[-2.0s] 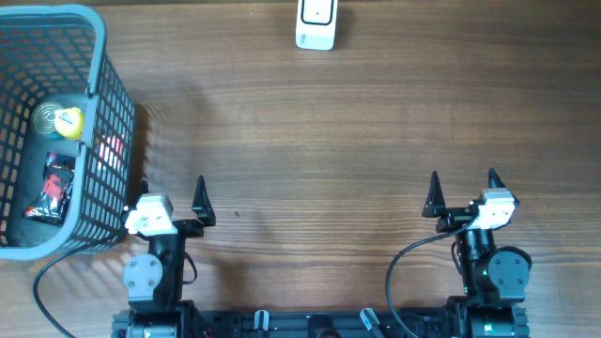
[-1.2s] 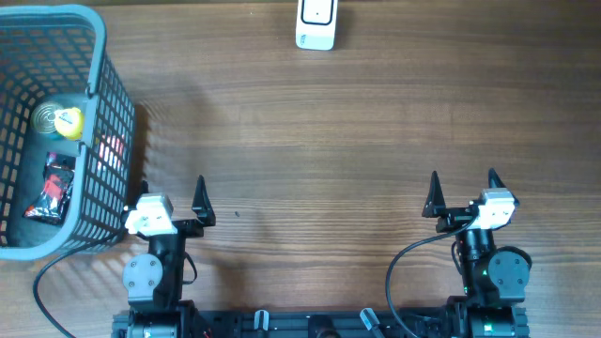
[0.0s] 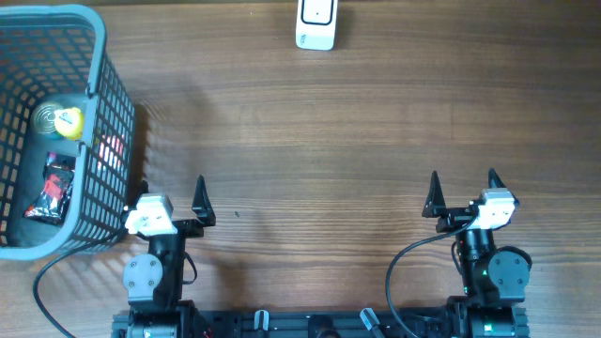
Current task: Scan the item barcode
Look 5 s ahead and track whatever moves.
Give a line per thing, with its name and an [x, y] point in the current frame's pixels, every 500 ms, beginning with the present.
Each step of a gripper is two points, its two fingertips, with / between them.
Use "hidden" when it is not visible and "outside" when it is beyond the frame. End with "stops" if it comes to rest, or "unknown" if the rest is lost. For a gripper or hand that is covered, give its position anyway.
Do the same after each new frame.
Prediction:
robot's left gripper: [148, 182]/[198, 178] [148, 182]/[198, 178] [148, 182]/[198, 178] [148, 182]/[198, 178] [149, 183]/[197, 177] [155, 176]/[201, 170] [166, 150]/[214, 155] [164, 106]/[216, 123] [179, 117]/[226, 133] [113, 48]/[168, 40] outside/[19, 37]

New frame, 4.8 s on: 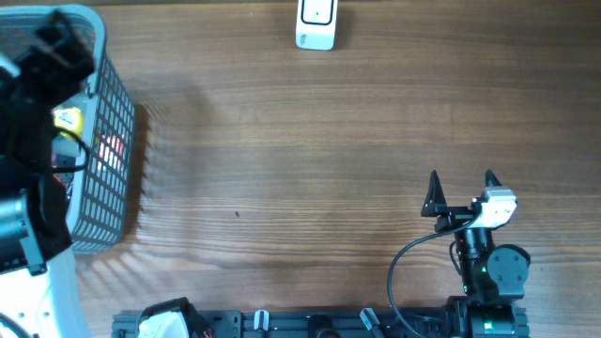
robot's left gripper: outside/[50, 20] outside/[30, 62] [4, 107]/[34, 62] [40, 126]/[62, 83] [68, 139]/[97, 104] [74, 143]/[103, 110] [68, 141]/[96, 110] [71, 138]/[93, 113] [77, 138]/[93, 121] [73, 142]/[96, 118] [73, 142]/[96, 117]

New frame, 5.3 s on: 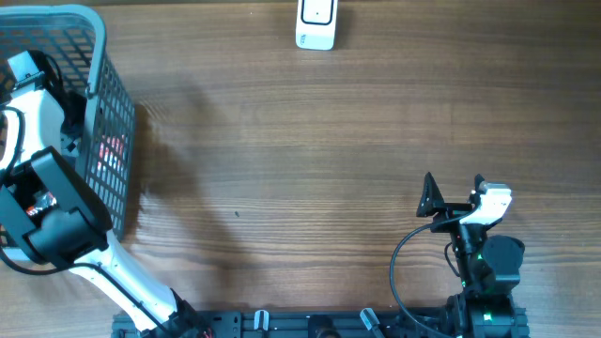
yellow cylindrical container: hidden hidden [58, 106] hidden hidden hidden hidden [216, 96] [250, 118] stops
robot's left gripper: [75, 140]/[94, 119] [74, 137]/[90, 119] [41, 115]/[58, 95] [12, 94]/[30, 71] [73, 68]/[94, 49] [140, 56]/[164, 43] [177, 68]/[200, 57] [204, 96]/[224, 88] [237, 115]/[261, 110] [232, 120]/[267, 112] [215, 83]/[260, 70]

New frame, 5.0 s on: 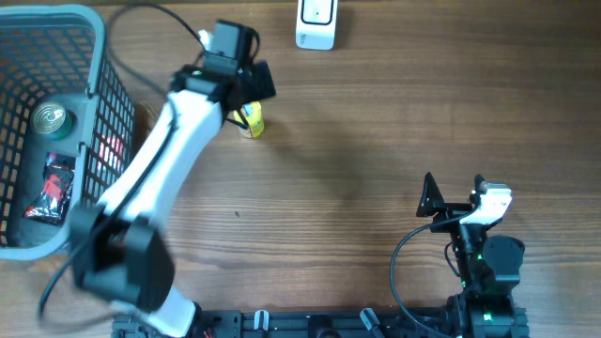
robot's left gripper: [218, 90]/[262, 78] [0, 70]/[56, 18] [12, 133]/[40, 87] [16, 140]/[35, 96] [32, 134]/[50, 94] [42, 137]/[61, 98] [46, 137]/[63, 105] [48, 137]/[62, 110] [51, 140]/[65, 115] [70, 142]/[85, 117] [97, 138]/[117, 104]

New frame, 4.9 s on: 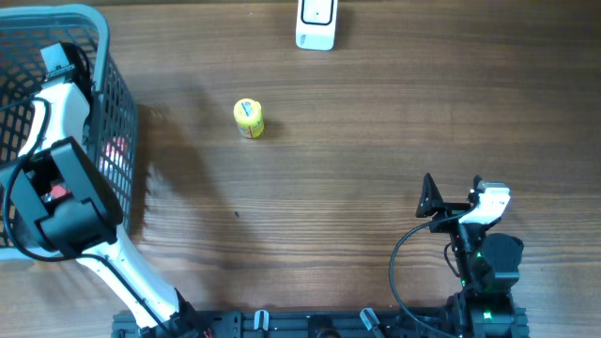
robot's left gripper: [96, 138]/[116, 105] [101, 143]/[116, 109] [102, 147]/[105, 108] [102, 146]/[103, 112] [102, 151]/[110, 121] [100, 152]/[109, 128] [97, 156]/[108, 131] [90, 155]/[101, 129] [73, 141]/[83, 112] [47, 126]/[56, 93] [38, 110]/[46, 74]

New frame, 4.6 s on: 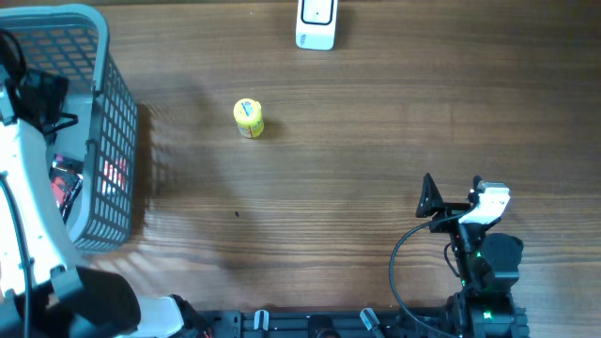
green tin can: hidden hidden [55, 69] hidden hidden [193, 95] [201, 109] [202, 107] hidden hidden hidden
robot's left gripper: [42, 124]/[51, 90] [40, 104]/[47, 68] [62, 56]/[68, 22] [147, 23]/outside [168, 72]/[197, 50] [182, 99]/[209, 81] [194, 116]/[220, 100] [196, 109]/[221, 93] [199, 96]/[224, 79] [213, 102]/[241, 89] [204, 109]/[232, 96]

